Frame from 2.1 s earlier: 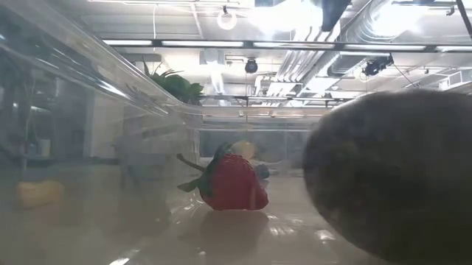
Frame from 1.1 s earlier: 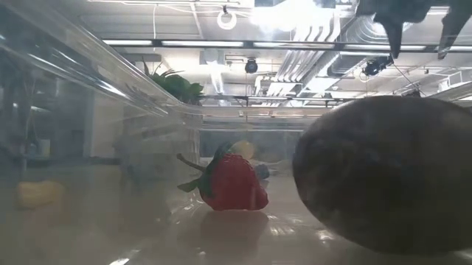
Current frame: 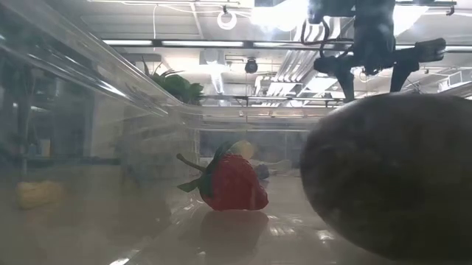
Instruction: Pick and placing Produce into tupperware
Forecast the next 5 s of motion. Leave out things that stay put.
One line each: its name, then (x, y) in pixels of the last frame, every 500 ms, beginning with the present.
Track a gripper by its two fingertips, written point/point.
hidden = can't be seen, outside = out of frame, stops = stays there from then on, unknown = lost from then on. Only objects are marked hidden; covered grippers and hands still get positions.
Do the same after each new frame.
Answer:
dark avocado: (412, 177) (404, 176) (400, 175) (411, 177) (402, 176) stops
robot's right gripper: (352, 113)/(388, 113) (353, 143)/(392, 146) (354, 145)/(391, 147) (348, 144)/(383, 148) (348, 144)/(383, 148) (351, 145)/(386, 148) (346, 156)/(381, 161) (348, 167)/(383, 171) (346, 170)/(378, 175) (343, 167)/(371, 171) (318, 131)/(340, 138)

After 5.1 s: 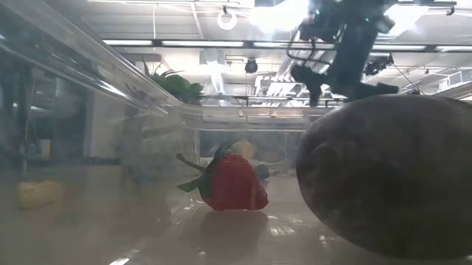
green bell pepper: hidden hidden (307, 4) (307, 1) hidden hidden hidden hidden (329, 59) (327, 83) (326, 107)
robot's right gripper: (309, 121)/(331, 129) (272, 61)/(288, 76) outside/(269, 19) outside outside outside outside outside/(303, 13) (311, 54)/(315, 88) (293, 72)/(305, 99) (316, 114)/(323, 130)

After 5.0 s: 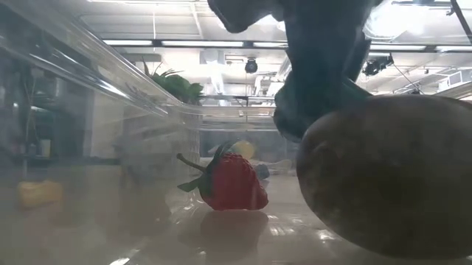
dark avocado: (405, 177) (415, 176) (466, 171) (442, 178) stops
green bell pepper: (326, 107) (326, 121) (324, 171) stops
robot's right gripper: (316, 114)/(323, 130) (316, 102)/(325, 132) (296, 52)/(308, 99) outside outside outside outside outside outside stops

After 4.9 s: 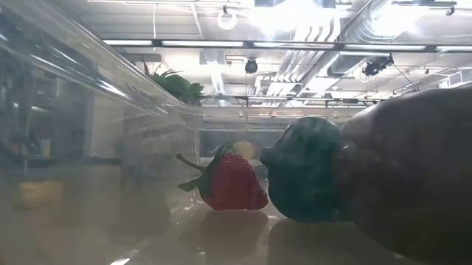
robot's left gripper: outside (14, 52)/(11, 33) (66, 88)/(75, 81) (75, 97)/(84, 90) (88, 110)/(99, 107) (97, 124)/(109, 122) (104, 132)/(113, 130) (108, 127)/(117, 123) (115, 124)/(123, 118) (125, 139)/(133, 137) (124, 143)/(131, 140)

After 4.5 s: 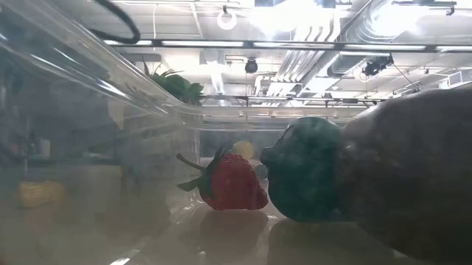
robot's left gripper: (125, 139)/(133, 137) (124, 143)/(131, 140) (129, 148)/(135, 147) (130, 153)/(136, 152) (131, 157)/(138, 157) (132, 157)/(139, 157) (134, 157)/(138, 157) (134, 157)/(138, 157) (137, 155)/(141, 154) (138, 120)/(139, 115) (131, 67)/(128, 55)

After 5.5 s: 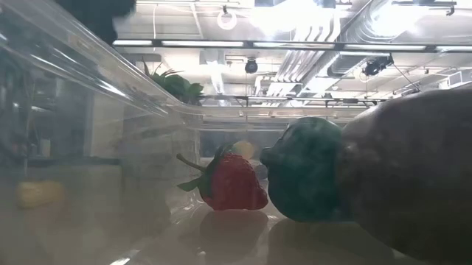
dark cherry with green stem: hidden hidden hidden hidden hidden hidden (316, 227) (345, 235) (363, 240) stops

